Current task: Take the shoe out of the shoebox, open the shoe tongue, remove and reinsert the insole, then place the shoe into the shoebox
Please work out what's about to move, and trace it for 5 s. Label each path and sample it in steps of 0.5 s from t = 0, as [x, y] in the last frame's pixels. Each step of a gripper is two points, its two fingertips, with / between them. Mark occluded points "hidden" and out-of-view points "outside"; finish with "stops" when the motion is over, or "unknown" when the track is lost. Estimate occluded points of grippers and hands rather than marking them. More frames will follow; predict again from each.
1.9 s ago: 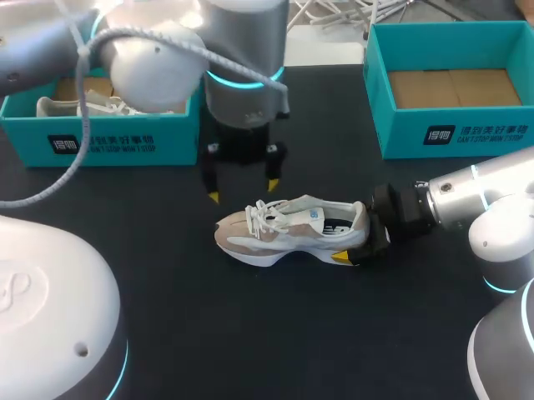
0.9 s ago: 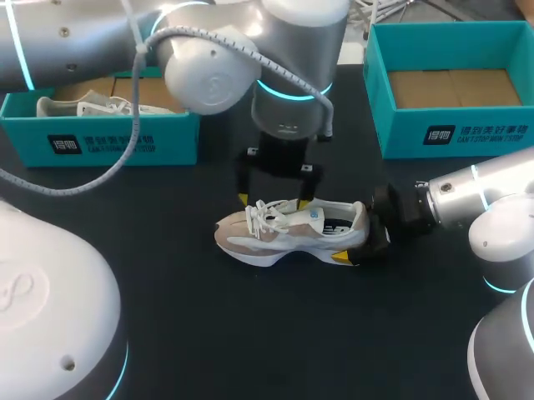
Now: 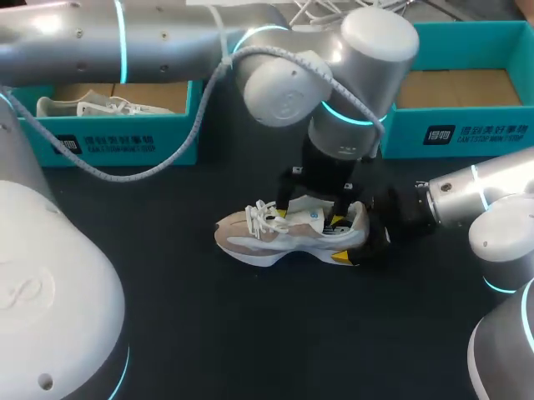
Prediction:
robot's left gripper: [284, 218]/[327, 222] [268, 219]/[308, 224] [265, 215]/[281, 217] [247, 205]/[249, 206] [222, 217]/[224, 217] [205, 223]/[229, 224] [192, 195]/[236, 204] [217, 173]/[254, 197] [237, 164]/[255, 202] [278, 180]/[277, 204] [311, 204]/[311, 205]

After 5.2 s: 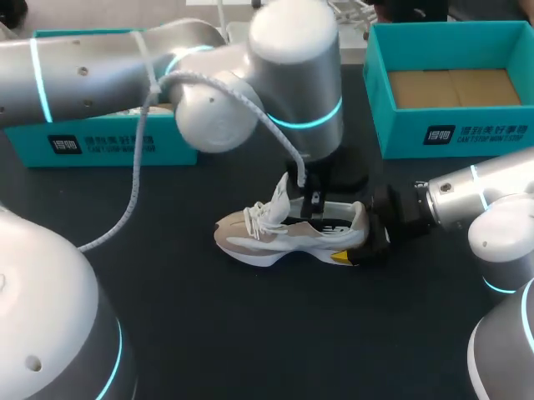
blue and black insole: [292, 233] [292, 233] [292, 233] [292, 233] [292, 233] [292, 233] [292, 233] [292, 228] [293, 221] [298, 219] [302, 218]
robot's left gripper: [317, 214]/[317, 215] [312, 235]/[312, 235] [315, 224]/[315, 224] [329, 221]/[329, 221] [315, 235]/[315, 235] [308, 232]/[304, 245] [311, 234]/[307, 248] [309, 233]/[308, 235] [298, 214]/[298, 215] [306, 207]/[306, 208] [318, 211]/[315, 221]

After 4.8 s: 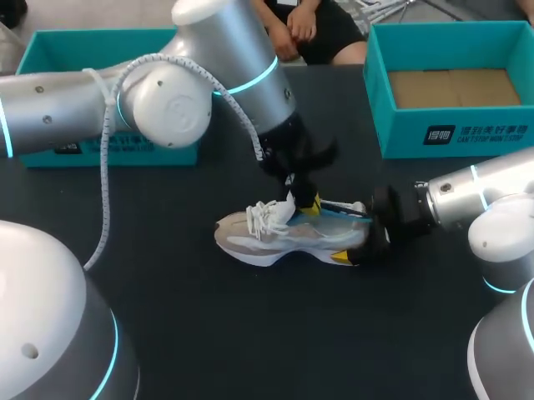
blue and black insole: [302, 219] [303, 217] [304, 214] [313, 207] [327, 184] [338, 139] [333, 112] [330, 106] [325, 102] [329, 115] [337, 133]
robot's left gripper: [315, 215]/[314, 216] [320, 207]/[315, 224] [323, 202]/[322, 221] [330, 211]/[330, 214] [349, 178]/[350, 180] [365, 132]/[365, 134] [347, 100]/[346, 102] [347, 97]/[347, 98] [341, 65]/[341, 65] [338, 68]/[339, 67] [354, 81]/[354, 80]

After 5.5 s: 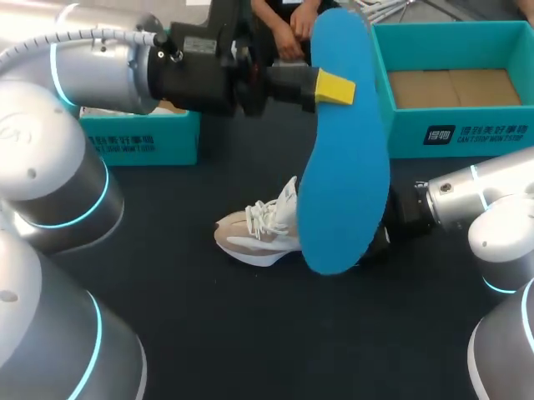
robot's right gripper: [332, 260]/[329, 228] [332, 260]/[329, 228] [332, 260]/[329, 228] [332, 262]/[329, 227] [334, 262]/[331, 227] [344, 261]/[341, 226] [355, 251]/[352, 217] [357, 250]/[355, 216] [355, 237]/[356, 204] [349, 238]/[350, 202] [345, 231]/[348, 195]

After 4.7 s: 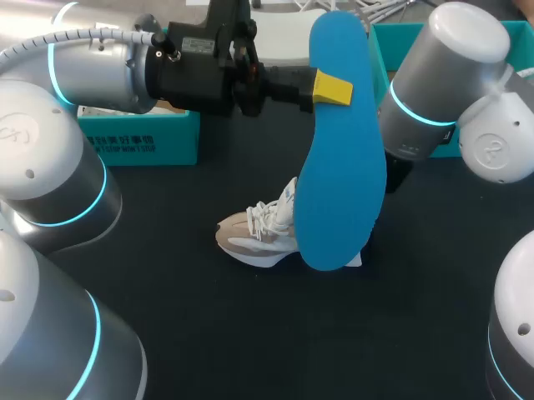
beige and white sneaker: [294, 233] [294, 233] [294, 233] [291, 233] [288, 227] [296, 224] [304, 230] [307, 236] [310, 242] stops
robot's right gripper: [347, 239]/[349, 203] [338, 223]/[340, 186] [319, 230]/[319, 200] [314, 230]/[315, 225] [311, 231]/[312, 231] [323, 230]/[324, 230] [323, 247]/[324, 247] [328, 249]/[329, 249] [325, 256]/[338, 256] [317, 251]/[356, 254] [326, 233]/[364, 240]

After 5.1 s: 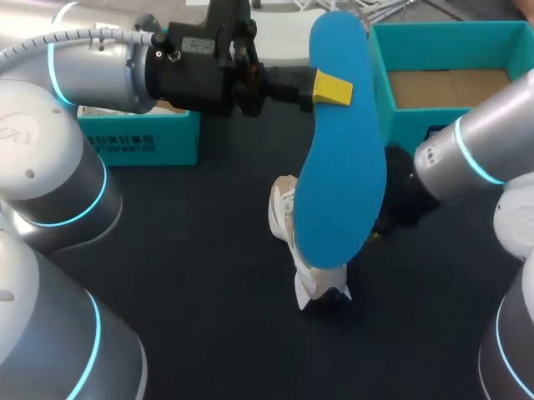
blue and black insole: [341, 149] [341, 149] [341, 149] [341, 149] [341, 150] [340, 152] [326, 143] [308, 137] [292, 138] [282, 147] [282, 156]
robot's left gripper: [350, 100]/[351, 99] [350, 100]/[351, 99] [350, 100]/[351, 99] [350, 100]/[351, 99] [350, 100]/[351, 99] [351, 107]/[351, 106] [333, 126]/[333, 127] [308, 136]/[308, 138] [293, 141]/[293, 144] [278, 152]/[277, 156] [285, 167]/[285, 170]
robot's right gripper: [323, 230]/[360, 239] [337, 207]/[360, 223] [352, 193]/[373, 210] [355, 170]/[365, 194] [371, 137]/[370, 170] [370, 127]/[371, 162] [370, 127]/[371, 161] [370, 127]/[371, 162] [371, 127]/[371, 161] [371, 127]/[371, 161] [368, 123]/[367, 160]

